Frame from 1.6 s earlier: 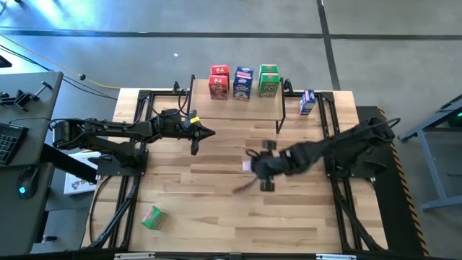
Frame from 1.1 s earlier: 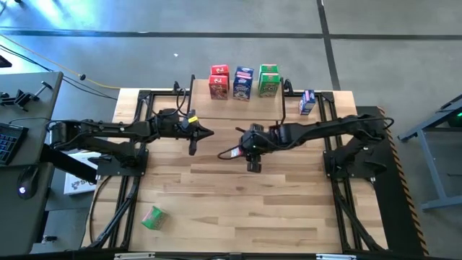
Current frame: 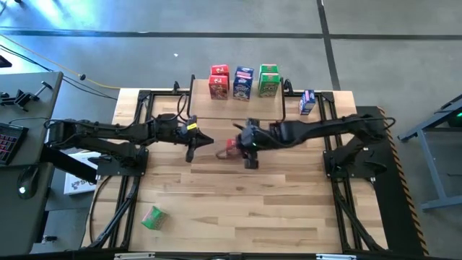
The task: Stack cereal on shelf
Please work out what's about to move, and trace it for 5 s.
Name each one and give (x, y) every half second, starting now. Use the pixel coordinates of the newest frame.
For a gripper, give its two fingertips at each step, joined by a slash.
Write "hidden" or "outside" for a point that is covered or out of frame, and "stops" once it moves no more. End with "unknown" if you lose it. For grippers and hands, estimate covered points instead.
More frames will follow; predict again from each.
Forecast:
red cereal box: (235, 149) (235, 149) (235, 149) (235, 149) (235, 149) (233, 145) (227, 132) (215, 103) (216, 99) stops
robot's left gripper: (214, 141)/(214, 142) (228, 142)/(227, 146) (233, 139)/(233, 152) (233, 138)/(232, 152) (234, 139)/(233, 152) (234, 141)/(234, 150) (223, 126)/(223, 134) (211, 97)/(212, 105) (213, 88)/(215, 99) (206, 80)/(209, 92) (204, 95)/(204, 97)
robot's right gripper: (237, 150)/(237, 140) (250, 160)/(251, 158) (254, 164)/(254, 164) (254, 165)/(254, 164) stops

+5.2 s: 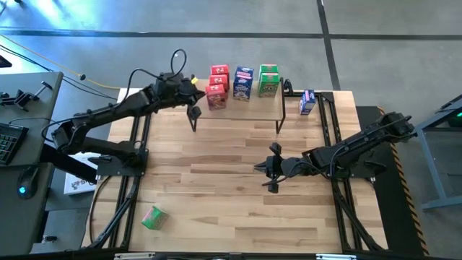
blue cereal box: (307, 102) (307, 102) (307, 102) (307, 102) (307, 102) (307, 102) (307, 102) (307, 102) (309, 98) (296, 93) (256, 102)
robot's left gripper: (205, 93)/(205, 94) (208, 90)/(208, 91) (202, 87)/(202, 88) (203, 112)/(203, 112) (203, 114)/(203, 115) stops
robot's right gripper: (254, 168)/(254, 167) (254, 168)/(254, 167) (253, 170)/(253, 169) (286, 126)/(287, 126) (306, 105)/(315, 103) (306, 101)/(318, 102) (303, 101)/(316, 102) (303, 100)/(312, 101) (304, 95)/(312, 95) (303, 88)/(311, 83) (252, 105)/(257, 98)

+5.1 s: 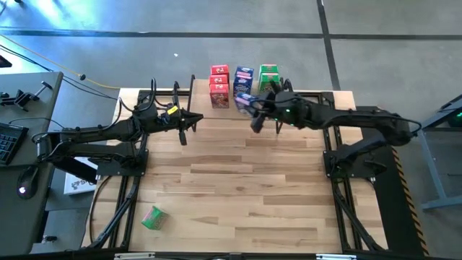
blue cereal box: (246, 104) (242, 101) (246, 102) (247, 102) (247, 103) (246, 104) (246, 103) (245, 101) (244, 98) (242, 97) (240, 97)
robot's right gripper: (246, 105)/(251, 98) (239, 101)/(244, 94) (239, 100)/(247, 90) (252, 104)/(258, 94) (258, 107)/(258, 107) (258, 104)/(258, 104) (251, 113)/(251, 113) (245, 106)/(245, 106) (257, 108)/(257, 108) (250, 106)/(250, 106) (248, 117)/(248, 117)

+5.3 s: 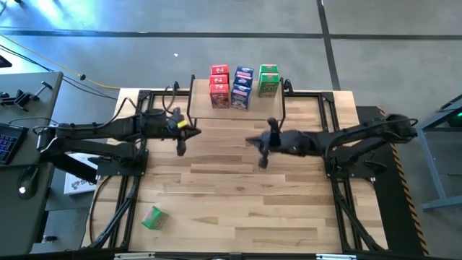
green cereal box: (154, 218) (154, 218) (154, 218) (154, 218) (154, 218) (157, 216) (176, 198) (194, 181) (217, 163) (229, 154) (228, 155)
robot's left gripper: (202, 130)/(202, 131) (187, 158)/(187, 159) (163, 183)/(165, 187) (152, 205)/(162, 214) (145, 213)/(157, 221) (146, 216)/(157, 224) (158, 206)/(163, 211) (188, 176)/(192, 183) (214, 148)/(215, 154) (223, 147)/(223, 154) (225, 146)/(225, 157)
robot's right gripper: (246, 138)/(246, 138) (250, 163)/(250, 163) (252, 171)/(252, 171) (251, 177)/(251, 177) stops

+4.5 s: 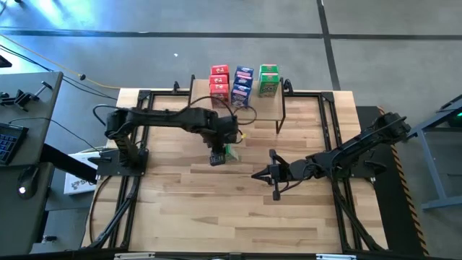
green cereal box: (229, 154) (228, 155) (228, 156) (227, 156) (227, 156) (227, 156) (227, 156) (228, 157) (240, 152) (258, 141) (267, 122)
robot's left gripper: (223, 147)/(223, 154) (225, 146)/(225, 157) (226, 156)/(224, 166) (216, 155)/(215, 159) (211, 148)/(211, 150) stops
robot's right gripper: (252, 177)/(252, 177) (252, 177)/(252, 177) (251, 170)/(251, 169) (242, 163)/(244, 152) (228, 158)/(231, 144) (225, 157)/(227, 144) (227, 156)/(230, 144) (228, 160)/(229, 152) (231, 161)/(231, 154) (263, 142)/(263, 134) (268, 126)/(269, 118)

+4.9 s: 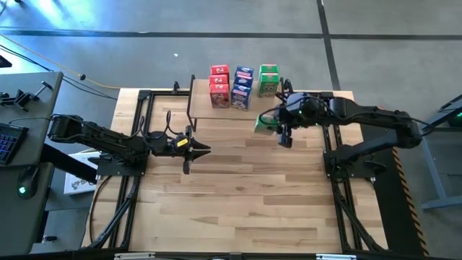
green cereal box: (266, 125) (268, 111) (269, 97) (270, 95) stops
robot's left gripper: (211, 149)/(211, 152) (211, 149)/(211, 151) (211, 148)/(211, 151) (211, 148)/(211, 151) (211, 148)/(211, 151) (211, 148)/(211, 150) (211, 147)/(211, 150) (211, 147)/(210, 149) (203, 134)/(203, 135) (193, 132)/(193, 132) (183, 132)/(183, 132)
robot's right gripper: (268, 128)/(269, 120) (270, 114)/(271, 106) (270, 104)/(272, 97) (269, 98)/(272, 88) (271, 93)/(275, 82) (286, 100)/(289, 96) (279, 94)/(279, 94) (282, 97)/(282, 97) (280, 113)/(280, 113) (285, 128)/(285, 128) (297, 132)/(297, 132)

